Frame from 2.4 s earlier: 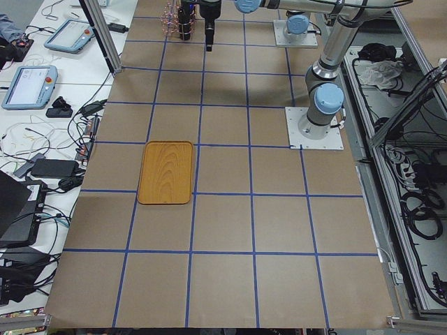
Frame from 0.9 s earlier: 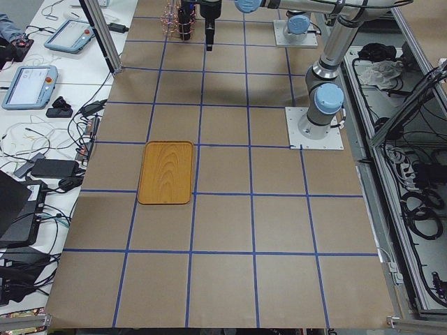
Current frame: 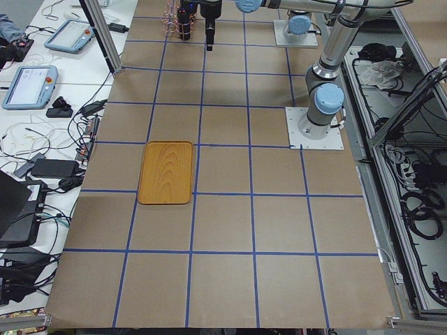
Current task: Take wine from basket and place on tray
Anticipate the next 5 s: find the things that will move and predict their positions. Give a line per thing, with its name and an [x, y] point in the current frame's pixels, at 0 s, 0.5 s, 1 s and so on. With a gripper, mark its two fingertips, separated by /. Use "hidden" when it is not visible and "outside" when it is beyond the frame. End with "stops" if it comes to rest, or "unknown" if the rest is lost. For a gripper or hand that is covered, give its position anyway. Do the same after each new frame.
dark wine bottle: hidden hidden hidden hidden [204, 45] [208, 56] [212, 67] [213, 71] stops
robot's right gripper: outside outside outside [203, 6]/[204, 3] [205, 30]/[206, 27] [208, 45]/[210, 41] [213, 51]/[214, 47] [214, 54]/[215, 50] [213, 53]/[216, 45] [207, 31]/[211, 23] outside

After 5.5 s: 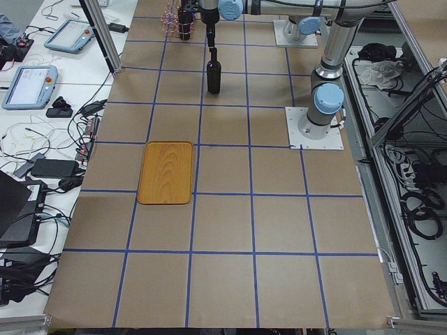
dark wine bottle: [214, 73] [214, 73] [214, 73] [214, 73] [213, 72] [209, 74] [188, 90] [174, 121] [166, 143] [168, 145] [170, 148]
robot's left gripper: [213, 51]/[213, 38] [214, 60]/[215, 47] [213, 63]/[214, 50] [215, 62]/[215, 53] [215, 59]/[215, 54] [208, 54]/[208, 49] [188, 80]/[189, 74] [169, 116]/[170, 109] [165, 139]/[165, 132] [168, 138]/[169, 131] [169, 138]/[170, 131]

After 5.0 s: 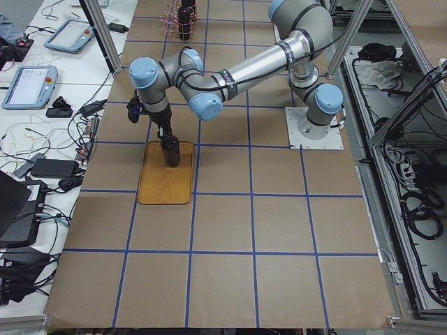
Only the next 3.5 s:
robot's left gripper: [169, 138]/[170, 131] [169, 137]/[170, 127] [168, 131]/[170, 113] [173, 91]/[178, 74] [194, 66]/[198, 50] [204, 48]/[207, 34] stops

